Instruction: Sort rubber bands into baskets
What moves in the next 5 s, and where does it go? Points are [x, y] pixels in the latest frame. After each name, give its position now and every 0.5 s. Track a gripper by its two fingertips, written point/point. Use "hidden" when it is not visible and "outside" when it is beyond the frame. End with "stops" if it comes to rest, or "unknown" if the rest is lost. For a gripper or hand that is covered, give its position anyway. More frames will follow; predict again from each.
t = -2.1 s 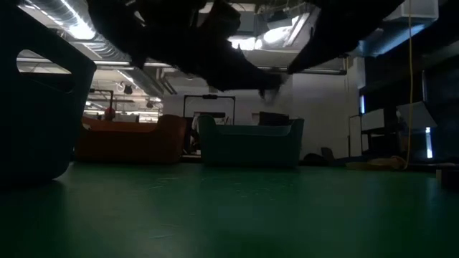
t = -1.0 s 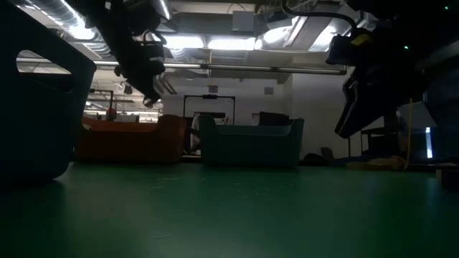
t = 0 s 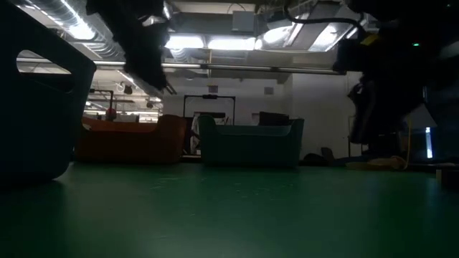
small dark rubber band: [450, 180] [448, 180] [446, 180] [445, 180] [338, 142] [296, 123] [275, 112] [262, 102] [259, 102] [257, 97] [250, 89]
robot's left gripper: [163, 88]/[167, 85] [191, 76]/[193, 70] [198, 89]/[199, 82] [214, 101]/[215, 95] [241, 108]/[242, 104] [255, 95]/[258, 98] [256, 91]/[259, 95] [256, 91]/[259, 95] [256, 94]/[257, 98] [249, 89]/[251, 98] [248, 82]/[252, 93]
robot's right gripper: [368, 136]/[358, 136] [453, 138]/[424, 144] outside/[442, 169] [431, 173]/[429, 173] [332, 127]/[332, 126] [298, 114]/[299, 114] [277, 103]/[277, 103] [262, 92]/[263, 93] [261, 91]/[261, 91] [260, 90]/[260, 91] [255, 86]/[256, 87]

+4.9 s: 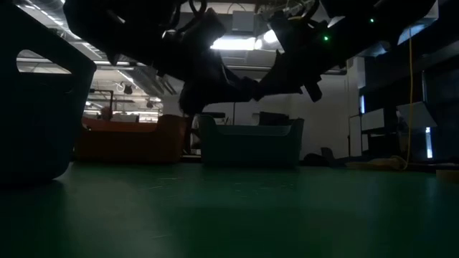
robot's left gripper: [247, 85]/[251, 96] [250, 84]/[251, 88] [248, 87]/[248, 88] [205, 74]/[205, 74] [156, 87]/[156, 87] [143, 96]/[146, 98] [131, 98]/[136, 99] [162, 88]/[166, 87] [175, 91]/[178, 89] [178, 89]/[181, 86] [177, 89]/[181, 86]
robot's right gripper: [255, 86]/[256, 87] [256, 86]/[256, 87] [261, 72]/[266, 80] [321, 84]/[321, 93] [335, 117]/[335, 123] [328, 115]/[330, 121] [328, 116]/[331, 122] [389, 122]/[389, 124] [437, 141]/[443, 138] [449, 156]/[453, 153] outside

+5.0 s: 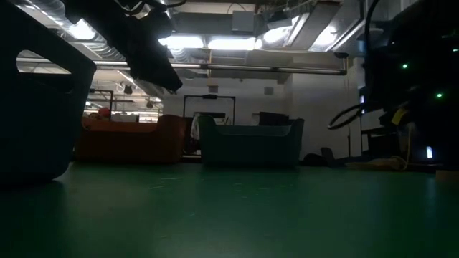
wide dark rubber band: hidden hidden [285, 99] [261, 73] [252, 63] [250, 62] [236, 68] [191, 79] [155, 92] hidden hidden
robot's left gripper: [177, 89]/[181, 86] [180, 86]/[183, 83] [208, 91]/[212, 87] [242, 80]/[245, 76] [249, 65]/[252, 61] [253, 56]/[253, 56] [241, 67]/[241, 67] [184, 77]/[185, 77] [152, 98]/[153, 99] [132, 105]/[138, 106] [168, 87]/[171, 84]
robot's right gripper: outside [347, 134]/[347, 134] [274, 77]/[274, 77] [260, 50]/[260, 50] [249, 52]/[249, 52] [248, 51]/[248, 51] [287, 63]/[282, 73] [298, 93]/[294, 101] [294, 100]/[290, 107] [294, 101]/[290, 107] [305, 106]/[300, 113]

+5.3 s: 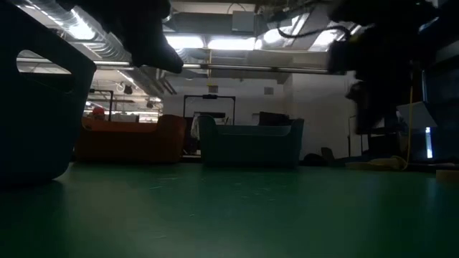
large tan rubber band: [449, 176] [448, 176] [448, 176] [437, 172] [387, 148] [336, 124] [313, 102] [298, 81] [299, 80] [298, 73] [298, 66]
robot's left gripper: [181, 71]/[182, 65] [180, 80]/[181, 75] [183, 76]/[185, 71] [183, 76]/[185, 71] [184, 74]/[186, 68] [203, 75]/[204, 69] [239, 61]/[241, 53] [267, 60]/[272, 44] [290, 60]/[299, 44] [293, 54]/[298, 45] [293, 51]/[294, 50]
robot's right gripper: [371, 123]/[363, 128] outside outside [453, 170]/[453, 170] [395, 153]/[394, 153] [319, 70]/[319, 70] [302, 23]/[302, 23] [288, 24]/[288, 25] [285, 25]/[285, 26] [282, 20]/[282, 20] outside/[282, 6]

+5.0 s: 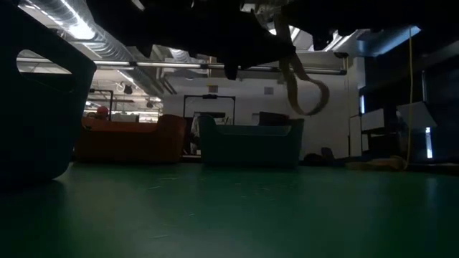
large tan rubber band: [298, 66] [203, 49] [87, 17] hidden hidden hidden hidden hidden hidden hidden hidden
robot's left gripper: [293, 51]/[294, 50] [221, 30]/[220, 29] outside outside outside [121, 6]/outside [197, 32]/[197, 26] [222, 91]/[225, 91] [223, 108]/[226, 109] stops
robot's right gripper: outside/[282, 6] outside/[283, 11] [289, 5]/[280, 21] [289, 6]/[280, 22] [291, 15]/[282, 30] [283, 37]/[281, 46] [286, 64]/[291, 66] [301, 91]/[308, 87] [328, 140]/[334, 136] [344, 152]/[352, 152] [350, 164]/[355, 163]

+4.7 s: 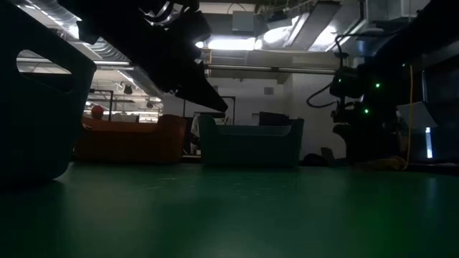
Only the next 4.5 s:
large tan rubber band: [374, 165] [371, 165] [356, 163] [327, 147] [300, 120] [288, 98] [286, 95] [275, 84] [274, 86] [273, 87]
robot's left gripper: [223, 108]/[226, 109] [223, 108]/[226, 109] [225, 105]/[229, 105] [230, 98]/[234, 98] [244, 76]/[249, 73] [261, 75]/[267, 72] [272, 74]/[278, 68] [275, 69]/[280, 61] [275, 68]/[280, 60] [277, 67]/[278, 65]
robot's right gripper: [348, 160]/[357, 159] [353, 163]/[353, 163] [338, 154]/[339, 154] [310, 123]/[310, 124] [279, 63]/[279, 64] [275, 48]/[275, 49] [273, 43]/[272, 44] [264, 35]/[264, 36] [257, 38]/[257, 39] [256, 34]/[256, 35]

